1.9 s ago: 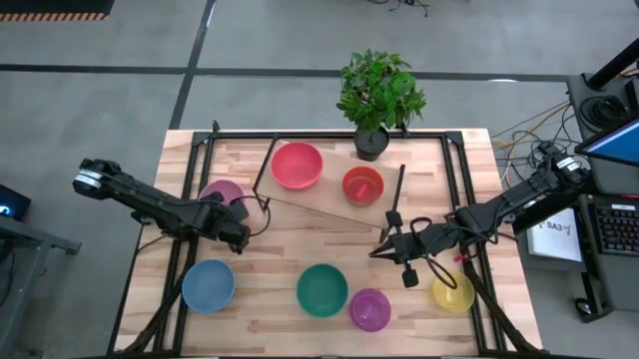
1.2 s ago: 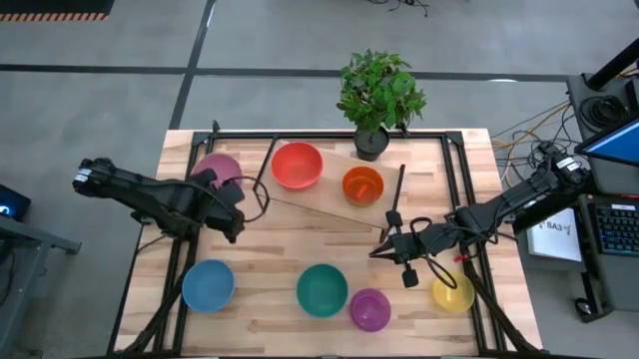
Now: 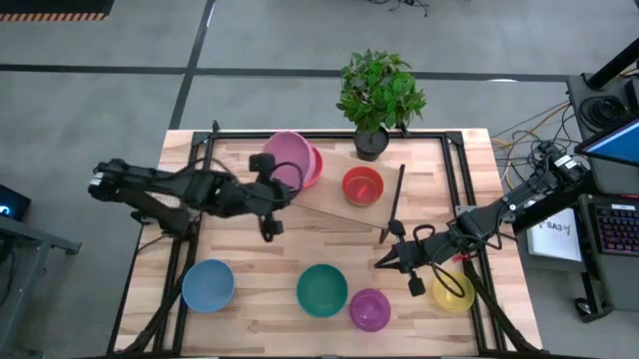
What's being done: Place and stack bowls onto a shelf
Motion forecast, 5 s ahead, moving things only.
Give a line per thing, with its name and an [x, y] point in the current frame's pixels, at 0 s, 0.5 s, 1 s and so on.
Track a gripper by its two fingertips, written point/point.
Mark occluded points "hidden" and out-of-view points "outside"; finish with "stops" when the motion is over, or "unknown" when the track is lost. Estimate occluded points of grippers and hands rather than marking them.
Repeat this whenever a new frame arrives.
robot's left gripper: [294, 187]/[294, 187] [290, 180]/[290, 180] [292, 181]/[292, 181] [293, 180]/[293, 182] [295, 174]/[294, 184] [295, 164]/[294, 171] [293, 172]/[293, 173] [294, 178]/[294, 178] [318, 167]/[318, 167] [322, 168]/[322, 168] [316, 167]/[316, 167]

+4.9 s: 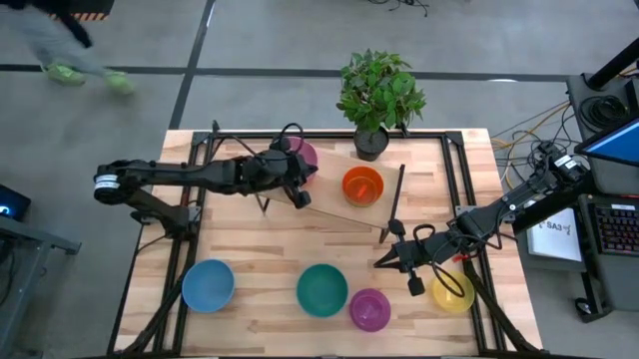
purple bowl: [369, 310] [369, 310] [369, 310] [369, 310] [369, 310] [369, 310] [369, 311] [367, 307] [359, 274] [367, 213] [368, 178]
robot's left gripper: [317, 168]/[317, 168] [303, 188]/[303, 189] [284, 215]/[284, 215] [256, 198]/[256, 198] stops
robot's right gripper: [374, 267]/[374, 267] [370, 260]/[370, 260] [358, 272]/[358, 272] [363, 288]/[363, 288] [363, 299]/[366, 291] [369, 296]/[371, 288] [367, 293]/[369, 286] [374, 297]/[374, 297] [367, 263]/[367, 263] [380, 186]/[380, 186] [384, 170]/[384, 170]

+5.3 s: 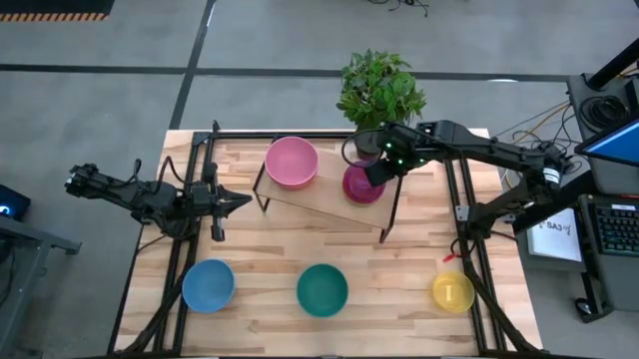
robot's left gripper: [251, 197]/[251, 197] [251, 197]/[251, 197] [252, 198]/[252, 198] [252, 198]/[252, 198] [252, 198]/[252, 198] [253, 199]/[253, 199] [275, 224]/[275, 224] [297, 244]/[297, 244] [307, 251]/[307, 263] [313, 258]/[316, 275] [311, 263]/[313, 272]
robot's right gripper: [379, 173]/[381, 172] [379, 170]/[384, 168] [373, 163]/[373, 163] [368, 160]/[368, 160] [368, 162]/[368, 162] [359, 195]/[359, 195] [370, 254]/[370, 254] [372, 279]/[372, 279] [385, 275]/[385, 275] stops

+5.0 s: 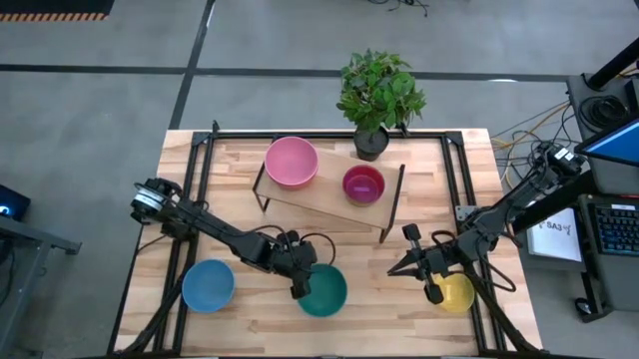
green bowl: [321, 290] [315, 294] [302, 235] [290, 175] [287, 152] [287, 154] [290, 157] stops
robot's left gripper: [311, 263]/[313, 272] [312, 270]/[312, 270] [302, 220]/[302, 220] [273, 151]/[273, 151] [269, 135]/[269, 135] [269, 134]/[271, 135] [267, 133]/[273, 136] [267, 127]/[273, 135] [273, 144]/[273, 145] [272, 149]/[272, 149] [272, 150]/[272, 150]

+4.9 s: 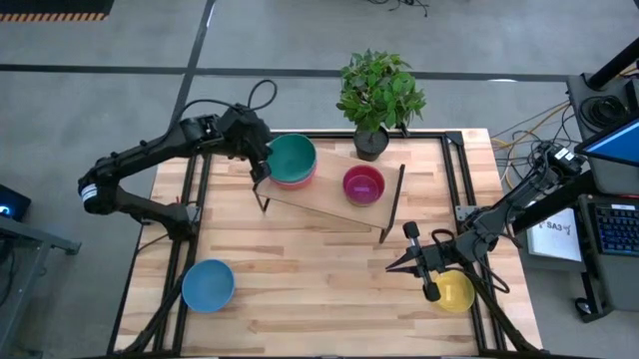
yellow bowl: [453, 291] [453, 291] [453, 291] [453, 291] [453, 291] [453, 291] [453, 291] [453, 291] [453, 291] [452, 290] [422, 301]
robot's left gripper: [272, 152]/[272, 152] [299, 152]/[299, 152] [309, 164]/[309, 164] [311, 167]/[311, 167] [317, 174]/[317, 174] [312, 176]/[312, 176] [282, 197]/[282, 197] [267, 198]/[267, 198] stops
robot's right gripper: [386, 270]/[386, 270] [386, 270]/[386, 270] [386, 270]/[386, 270] [386, 270]/[386, 270] [386, 270]/[386, 270] [385, 265]/[385, 265] [377, 272]/[377, 272] [409, 283]/[409, 283] [428, 297]/[437, 291] [432, 294]/[437, 291] [416, 310]/[416, 310]

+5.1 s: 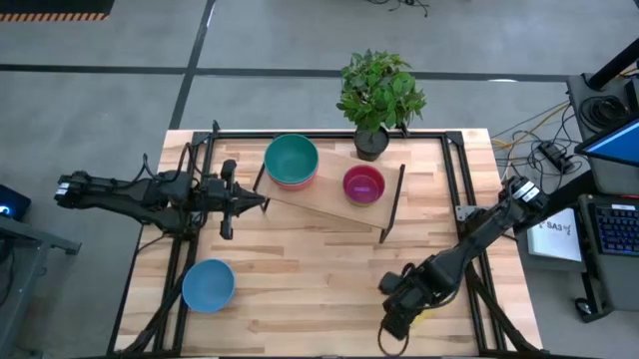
yellow bowl: [414, 304] [336, 262] [358, 188] [363, 175] [363, 181] stops
blue bowl: [209, 285] [209, 285] [209, 285] [209, 285] [209, 285] [209, 285] [209, 285] [209, 285] [209, 285] [216, 283] [228, 279]
robot's left gripper: [266, 199]/[266, 199] [266, 199]/[266, 199] [266, 199]/[266, 199] [266, 199]/[266, 199] [266, 199]/[266, 199] [267, 201]/[267, 201] [271, 246]/[271, 246] [245, 270]/[245, 270] [227, 285]/[234, 291] [230, 290]/[235, 294] [247, 311]/[247, 311]
robot's right gripper: [402, 318]/[402, 318] [344, 284]/[344, 284] [361, 200]/[361, 200] [367, 194]/[367, 194] [367, 197]/[368, 189] [361, 217]/[362, 209] [357, 260]/[356, 255] [360, 265]/[359, 260] stops

